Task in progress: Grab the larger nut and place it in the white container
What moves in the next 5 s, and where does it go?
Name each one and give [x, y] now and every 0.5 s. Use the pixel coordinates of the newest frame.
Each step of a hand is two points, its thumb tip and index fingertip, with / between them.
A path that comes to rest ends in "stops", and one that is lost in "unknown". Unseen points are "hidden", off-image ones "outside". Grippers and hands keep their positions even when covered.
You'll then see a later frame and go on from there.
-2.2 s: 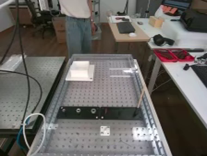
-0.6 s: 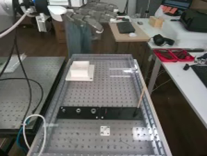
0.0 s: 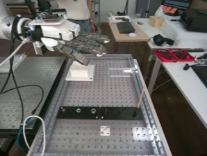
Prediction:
five-fingered robot hand: [85, 44]/[100, 37] [83, 65]/[95, 60] [81, 87]/[90, 83] [79, 104]/[86, 102] [78, 107]/[85, 105] [78, 108]/[85, 106] [79, 108]/[85, 106] [79, 108]/[84, 107] [78, 108]/[84, 106] stops
human hand (bare) on the right: [92, 31]/[93, 34] [91, 31]/[92, 34] [89, 31]/[90, 34] [88, 31]/[89, 34] [88, 31]/[89, 35] [88, 32]/[89, 35] stops

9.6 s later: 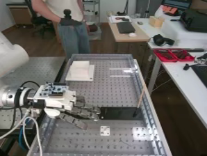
five-fingered robot hand: [76, 108]/[82, 107] [75, 103]/[81, 102] [73, 103]/[79, 101] [74, 105]/[80, 103] [75, 107]/[81, 106] [76, 109]/[81, 108] [76, 110]/[81, 109] [76, 111]/[81, 110] [76, 111]/[81, 110] [77, 111]/[82, 110] [77, 108]/[82, 107]
human hand (bare) on the right: [87, 31]/[88, 34] [84, 30]/[85, 33] [79, 32]/[80, 35] stops

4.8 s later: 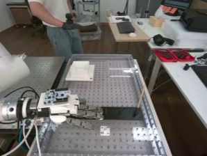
five-fingered robot hand: [77, 111]/[82, 110] [77, 104]/[82, 103] [77, 96]/[82, 95] [77, 79]/[81, 78] [79, 59]/[84, 57] [84, 60]/[89, 59] [82, 65]/[87, 64] [80, 67]/[85, 66] [78, 65]/[86, 61] [84, 45]/[96, 37] [95, 26]/[112, 17]
human hand (black glove) on the left: [79, 28]/[82, 27] [78, 22]/[82, 21] [78, 17]/[81, 16] [77, 11]/[81, 10] [79, 9]/[82, 8] [81, 12]/[85, 11] [80, 15]/[83, 14] [78, 16]/[81, 15] [77, 8]/[82, 7] outside outside
human hand (bare) on the right: [79, 32]/[80, 35] [79, 32]/[80, 35] [79, 32]/[80, 35] [80, 32]/[81, 35] [81, 31]/[82, 34] [81, 31]/[82, 34] [82, 31]/[83, 34] [83, 31]/[84, 34] [84, 31]/[85, 34] [95, 26]/[98, 28] [103, 22]/[108, 23]

